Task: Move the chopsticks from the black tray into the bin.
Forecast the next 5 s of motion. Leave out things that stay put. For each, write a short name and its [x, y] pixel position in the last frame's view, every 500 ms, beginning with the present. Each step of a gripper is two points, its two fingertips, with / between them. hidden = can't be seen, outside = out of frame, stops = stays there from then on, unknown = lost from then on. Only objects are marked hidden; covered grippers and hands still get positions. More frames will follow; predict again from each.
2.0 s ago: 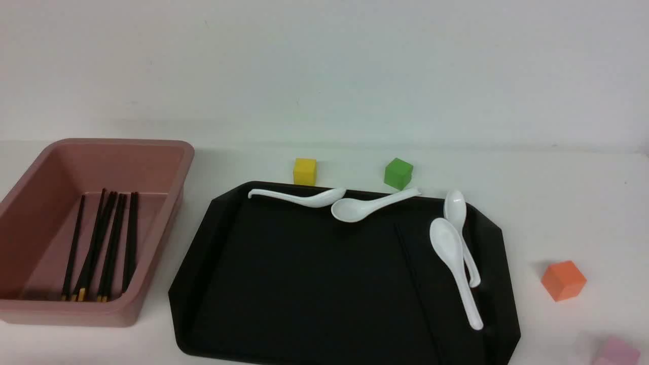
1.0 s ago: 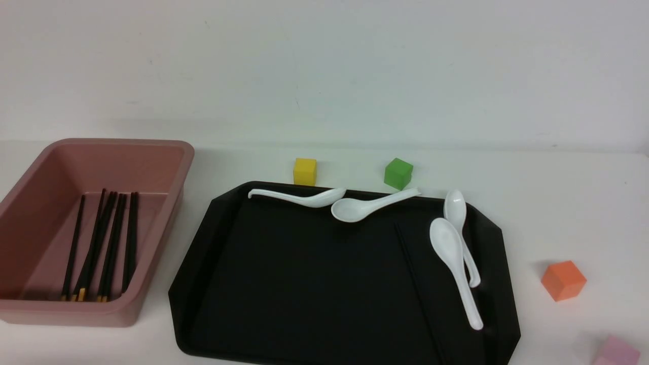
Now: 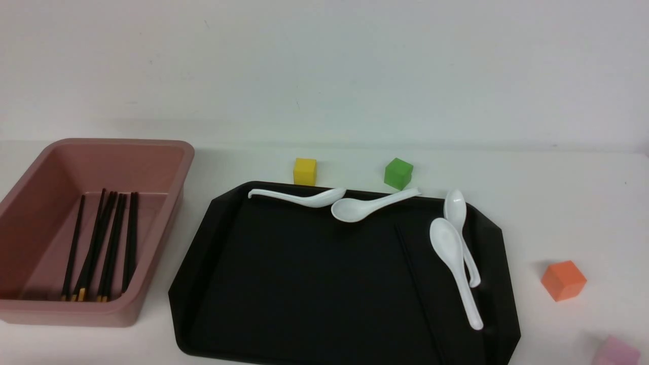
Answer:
black chopsticks: [417, 291] [417, 291] [417, 291] [417, 291] [417, 291] [417, 291] [417, 291] [417, 291] [411, 256] [271, 201] [59, 147]
robot's right gripper: outside outside outside [477, 353]/[479, 352] [429, 325]/[453, 316] [419, 334]/[448, 323] [421, 335]/[442, 327] [425, 334]/[435, 331] [443, 312]/[452, 308] [305, 216]/[316, 215] [64, 210]/[76, 209]

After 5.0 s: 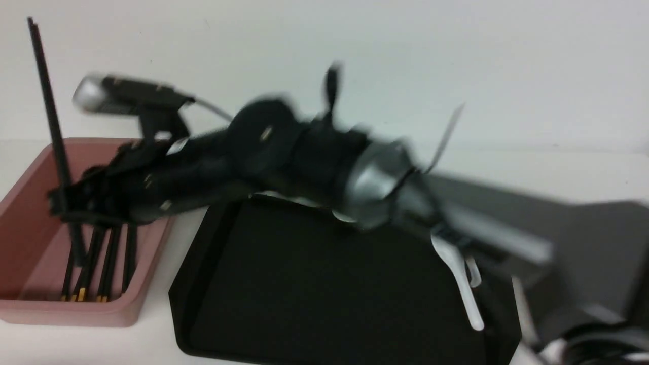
black chopsticks: [57, 144] [80, 189] [88, 228] [91, 246] stops
robot's right gripper: [68, 206]/[80, 204] [73, 229]/[97, 223] [123, 223]/[126, 222] [414, 45]/[415, 45] outside outside outside outside [644, 288]/outside outside outside

